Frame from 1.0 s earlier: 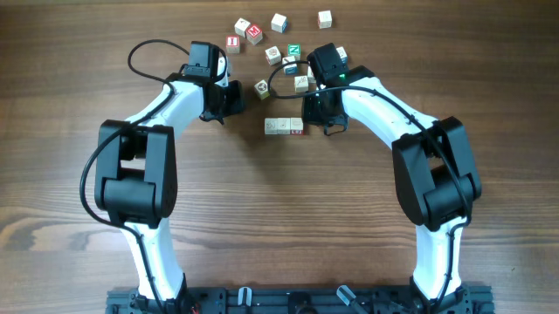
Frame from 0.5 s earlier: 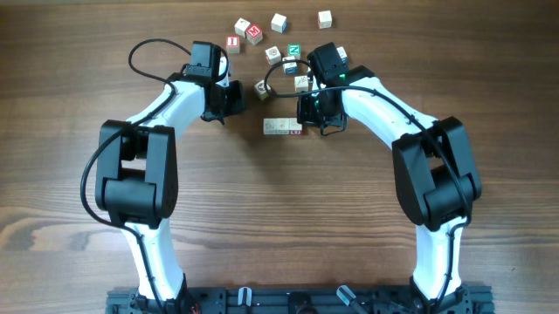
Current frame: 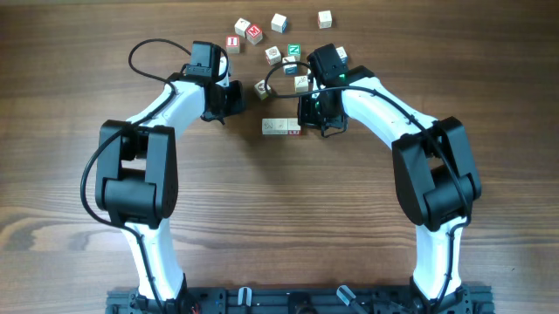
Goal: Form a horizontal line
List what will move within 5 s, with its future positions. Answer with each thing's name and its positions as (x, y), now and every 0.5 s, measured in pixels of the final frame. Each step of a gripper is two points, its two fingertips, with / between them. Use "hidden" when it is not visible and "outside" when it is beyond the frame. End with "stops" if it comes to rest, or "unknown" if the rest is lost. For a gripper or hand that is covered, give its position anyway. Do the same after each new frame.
robot's left gripper: (240, 107)/(240, 107) (236, 109)/(236, 109) (201, 126)/(201, 125) (180, 112)/(180, 112) (144, 163)/(144, 163) (130, 201)/(130, 201) (98, 241)/(137, 227) (90, 254)/(147, 234) stops
robot's right gripper: (306, 123)/(306, 123) (310, 130)/(311, 130) (334, 116)/(335, 116) (372, 95)/(372, 95) (456, 137)/(457, 137) (498, 199)/(498, 200) (542, 262)/(556, 270) (530, 257)/outside (544, 255)/outside outside (502, 151)/(539, 168)

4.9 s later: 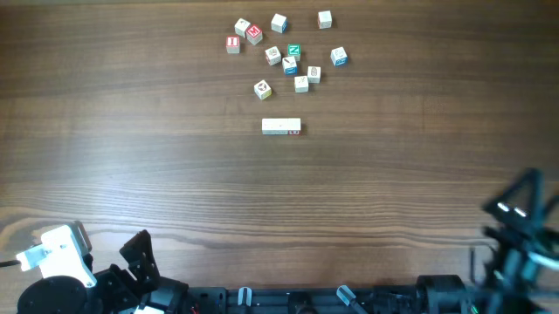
robot's left gripper: (90, 254)/(147, 234) (90, 254)/(147, 234) (90, 254)/(147, 234) (90, 254)/(147, 234) (90, 254)/(147, 234) (90, 254)/(147, 234) (100, 226)/(151, 211) (145, 170)/(190, 165) (147, 168)/(192, 164) stops
robot's right gripper: (533, 164)/outside (452, 147)/(486, 164) (442, 151)/(475, 168) (441, 151)/(475, 167) (415, 156)/(459, 160) stops

